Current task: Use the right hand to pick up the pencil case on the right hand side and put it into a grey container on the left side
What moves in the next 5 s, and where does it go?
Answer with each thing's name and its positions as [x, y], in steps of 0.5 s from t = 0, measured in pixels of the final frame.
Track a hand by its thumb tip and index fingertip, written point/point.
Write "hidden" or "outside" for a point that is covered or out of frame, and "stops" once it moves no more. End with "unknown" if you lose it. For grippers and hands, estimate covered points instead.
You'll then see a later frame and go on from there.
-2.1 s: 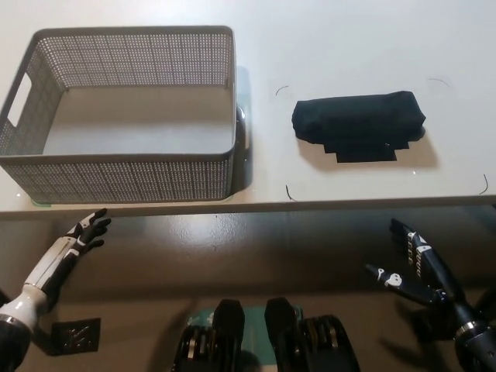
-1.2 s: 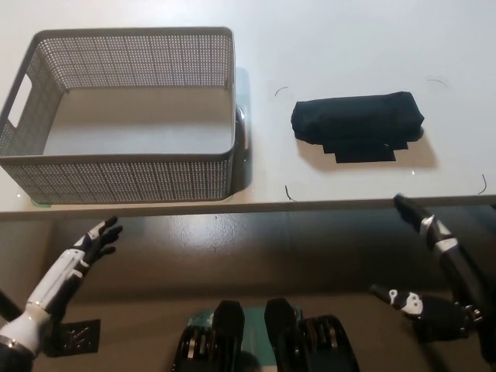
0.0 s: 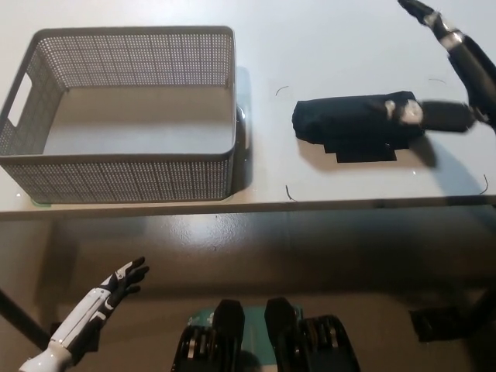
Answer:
black fabric pencil case: [359, 120] [359, 120] [359, 120] [359, 120] [359, 120] [359, 120] [359, 120] [357, 122] [358, 121] [360, 97] [354, 22]
left robot hand: [126, 278]/[144, 259] [129, 284]/[146, 264] [133, 291]/[151, 272] [135, 293]/[152, 272] [135, 292]/[153, 272] [135, 291]/[152, 270] [134, 288]/[152, 267] [133, 286]/[152, 265] stops
right robot hand: [367, 104]/[399, 0] [326, 77]/[341, 0] [351, 61]/[360, 1] [364, 73]/[369, 20] [346, 111]/[342, 63] [340, 132]/[339, 87] [335, 146]/[335, 98] [330, 147]/[328, 103] [336, 131]/[337, 95] [335, 100]/[342, 68] [327, 12]/[336, 0]

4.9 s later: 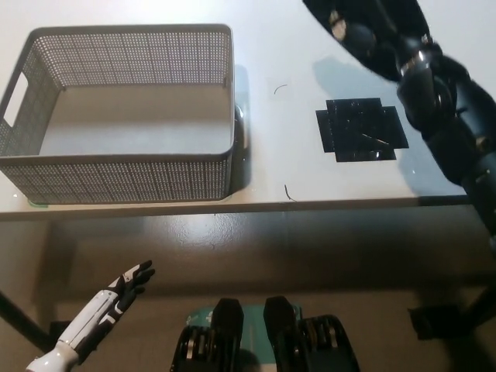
black fabric pencil case: [360, 27] [329, 0] [161, 17] [133, 53] [131, 105] [109, 122] stops
left robot hand: [133, 283]/[152, 262] [133, 284]/[152, 264] [136, 285]/[153, 265] [138, 285]/[156, 264] [140, 284]/[158, 263] [142, 284]/[160, 263] [144, 288]/[162, 268] [144, 293]/[161, 273] [143, 295]/[161, 276] [139, 297]/[156, 279] [125, 301]/[143, 282]
right robot hand: [332, 15]/[341, 0] [310, 0]/[318, 0] [119, 0]/[124, 0] [109, 40]/[120, 0] [109, 77]/[115, 7] [109, 92]/[121, 20] [147, 102]/[167, 30] [218, 129]/[246, 64] [310, 174]/[358, 123] [377, 245]/[403, 184] [367, 304]/[387, 246]

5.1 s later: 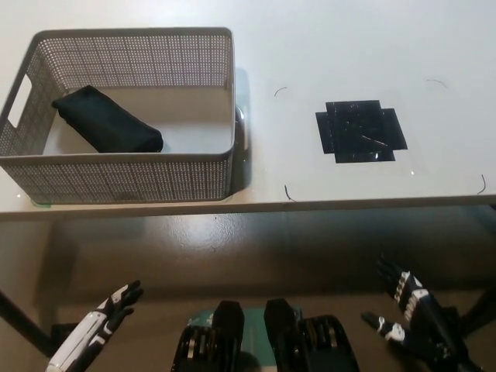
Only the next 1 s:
left robot hand: [122, 301]/[139, 282] [94, 312]/[109, 291] [79, 288]/[94, 264]
right robot hand: [363, 315]/[382, 258] [376, 336]/[399, 277] [393, 317]/[420, 261]

